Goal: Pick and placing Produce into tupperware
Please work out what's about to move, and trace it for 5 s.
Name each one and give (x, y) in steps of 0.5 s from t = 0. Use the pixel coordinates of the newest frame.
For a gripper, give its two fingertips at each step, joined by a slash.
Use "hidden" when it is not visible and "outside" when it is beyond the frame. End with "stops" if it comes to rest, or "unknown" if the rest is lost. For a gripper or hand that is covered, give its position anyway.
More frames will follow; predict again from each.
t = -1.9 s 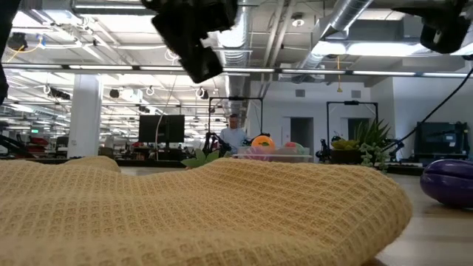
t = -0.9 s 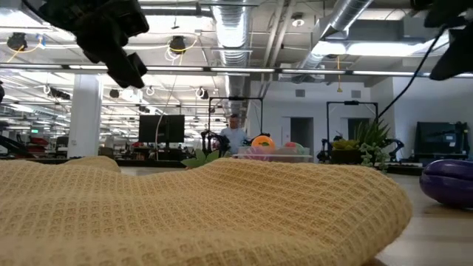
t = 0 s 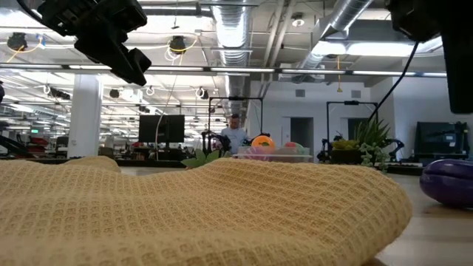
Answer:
robot's right gripper: (458, 110)/outside (419, 123)/(463, 137) (425, 138)/(466, 147) (441, 170)/outside (444, 197)/outside (448, 197)/outside (452, 196)/outside stops

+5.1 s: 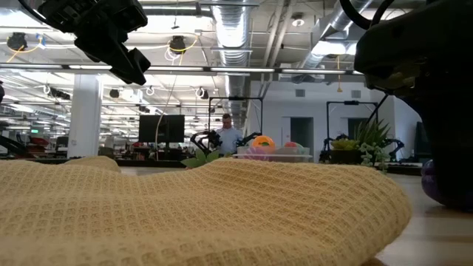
purple eggplant: (458, 183) (454, 180) (423, 160) (365, 125) (341, 73) (328, 41) (335, 37) (329, 36) (320, 40) (304, 51) (287, 62)
robot's right gripper: (453, 197)/outside (449, 194)/outside (394, 168)/(419, 173) (332, 129)/(353, 134) (317, 68)/(337, 76) (310, 33)/(327, 42) (316, 32)/(334, 40) (316, 29)/(333, 37) (301, 28)/(318, 37) (284, 40)/(300, 48) (275, 57)/(290, 63)

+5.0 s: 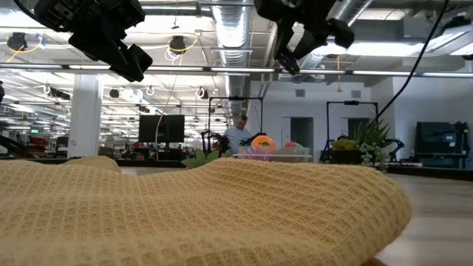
purple eggplant: (287, 62) (276, 97) (276, 106) (277, 120) (272, 134) (268, 140) stops
clear plastic container: (273, 157) (273, 157) (273, 157) (273, 157) (264, 157) (259, 157) stops
orange fruit: (262, 146) (262, 146) (262, 146) (262, 146) (253, 145) (247, 145) stops
robot's left gripper: (142, 78)/(127, 68) (142, 78)/(127, 68) (145, 78)/(133, 67) (151, 75)/(140, 64) (151, 75)/(141, 65) (151, 76)/(141, 65) (151, 76)/(141, 65) (153, 74)/(143, 62) (158, 70)/(148, 59) (170, 60)/(160, 47) (175, 76)/(165, 61)
robot's right gripper: (275, 57)/(290, 63) (263, 90)/(277, 95) (265, 102)/(277, 106) (267, 119)/(280, 124) (260, 137)/(273, 141) (253, 136)/(268, 142) (245, 129)/(263, 137) (247, 121)/(264, 127) (243, 62)/(257, 73) (264, 11)/(273, 32) outside/(309, 4)

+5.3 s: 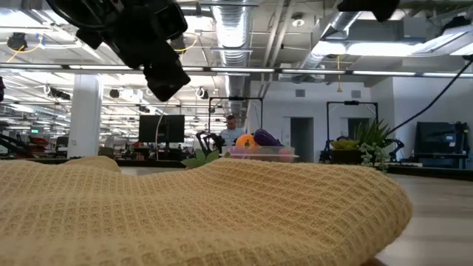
red radish with green leaves: (202, 168) (202, 168) (202, 168) (202, 168) (202, 168) (202, 168) (204, 168) (208, 168) (212, 168) (215, 168) (216, 168)
robot's left gripper: (188, 79)/(177, 60) (216, 73)/(203, 57) (239, 110)/(226, 97) (233, 119)/(221, 107) (205, 131)/(183, 121) (211, 133)/(188, 133) (211, 144)/(183, 146) (214, 168)/(183, 173) (225, 167)/(194, 169) (231, 168)/(196, 172) (234, 166)/(199, 169)
robot's right gripper: outside/(336, 9) outside/(378, 8) outside/(407, 21) (434, 15)/(401, 44) (406, 31)/(384, 55) (392, 47)/(374, 67) (386, 54)/(370, 73) (387, 56)/(371, 75) stops

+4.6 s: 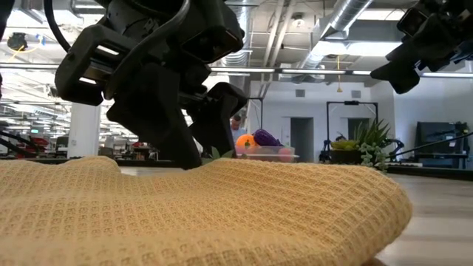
red radish with green leaves: (215, 168) (217, 168) (228, 168) (229, 168) (231, 168) (236, 166) hidden hidden (257, 128) (258, 107) (259, 94)
robot's left gripper: (232, 167)/(197, 170) (236, 166)/(201, 169) (245, 178)/(215, 184) (250, 180)/(222, 185) (245, 182)/(226, 184) (248, 178)/(237, 179) (261, 165)/(255, 164) (261, 165)/(255, 164) (268, 147)/(265, 146) (272, 97)/(273, 97) (266, 92)/(268, 92)

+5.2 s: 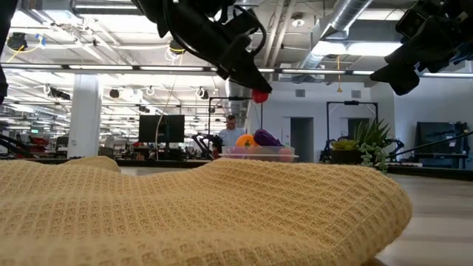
red radish with green leaves: (259, 94) (257, 102) (255, 110) (255, 118) (262, 125) (264, 132) (260, 135) (258, 138) stops
robot's left gripper: (267, 90)/(269, 90) (263, 94)/(265, 95) (257, 109)/(260, 110) (259, 112)/(263, 112) (264, 120)/(268, 120) (272, 125)/(276, 125) (269, 132)/(274, 131) (275, 120)/(283, 117) (291, 79)/(298, 72) (305, 61)/(306, 48) (297, 10)/outside
robot's right gripper: (385, 61)/(370, 79) (385, 61)/(370, 79) (385, 61)/(370, 79) (385, 61)/(370, 80) (385, 61)/(370, 80) (385, 64)/(370, 82) (385, 64)/(370, 82) (384, 64)/(370, 82) (383, 60)/(368, 79) (369, 31)/(356, 51) (370, 29)/(357, 49)

